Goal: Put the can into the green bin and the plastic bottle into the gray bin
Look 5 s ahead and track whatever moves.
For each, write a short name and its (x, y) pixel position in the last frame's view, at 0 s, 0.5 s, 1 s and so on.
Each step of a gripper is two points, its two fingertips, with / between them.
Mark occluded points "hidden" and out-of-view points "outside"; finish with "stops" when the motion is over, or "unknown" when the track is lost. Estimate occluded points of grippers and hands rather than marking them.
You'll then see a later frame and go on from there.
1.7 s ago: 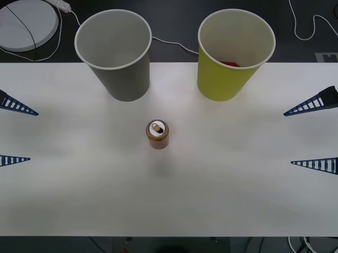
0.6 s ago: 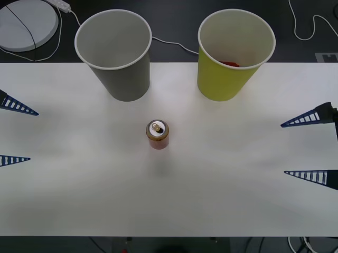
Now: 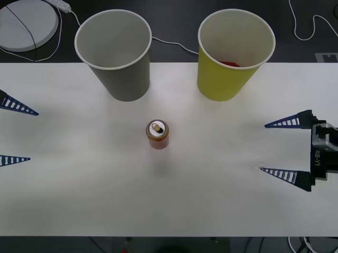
robot's right gripper: (263, 168)/(266, 128) (243, 166)/(251, 131) (221, 159)/(233, 128) (203, 157)/(215, 127) (187, 156)/(199, 126) (172, 154)/(185, 125) (159, 153)/(172, 124) (148, 151)/(162, 123) (144, 151)/(158, 123) (146, 144)/(155, 125) (148, 137)/(152, 131)

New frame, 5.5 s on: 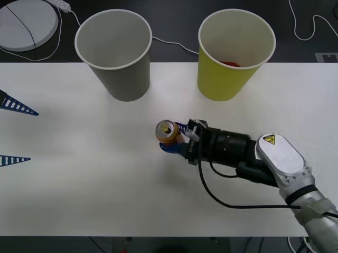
red and gold soda can: (170, 136) (196, 146) (235, 143) (276, 131) (310, 112) (325, 81) (316, 50) (291, 31) (266, 23) (249, 30) (240, 50)
robot's right gripper: (160, 140)/(163, 133) (187, 150)/(189, 142) (225, 148)/(228, 140) (265, 137)/(268, 129) (294, 118)/(298, 111) (318, 86)/(322, 79) (301, 60)/(306, 53) (275, 39)/(280, 33) (251, 30)/(256, 25) (239, 27)/(244, 22) (234, 37)/(254, 14)

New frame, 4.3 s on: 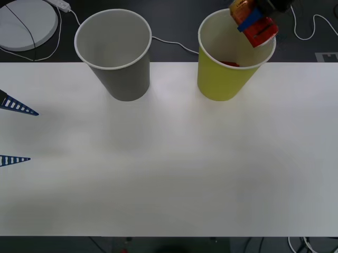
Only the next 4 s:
red and gold soda can: (254, 21) (244, 41) (234, 61) hidden hidden hidden hidden hidden hidden
robot's right gripper: (241, 27)/(246, 23) (235, 32)/(248, 18) (246, 34)/(266, 11) (272, 35)/(286, 9) (294, 63)/(302, 29) (318, 100)/(315, 57) (322, 132)/(316, 86) (320, 154)/(312, 108) (315, 163)/(308, 118)

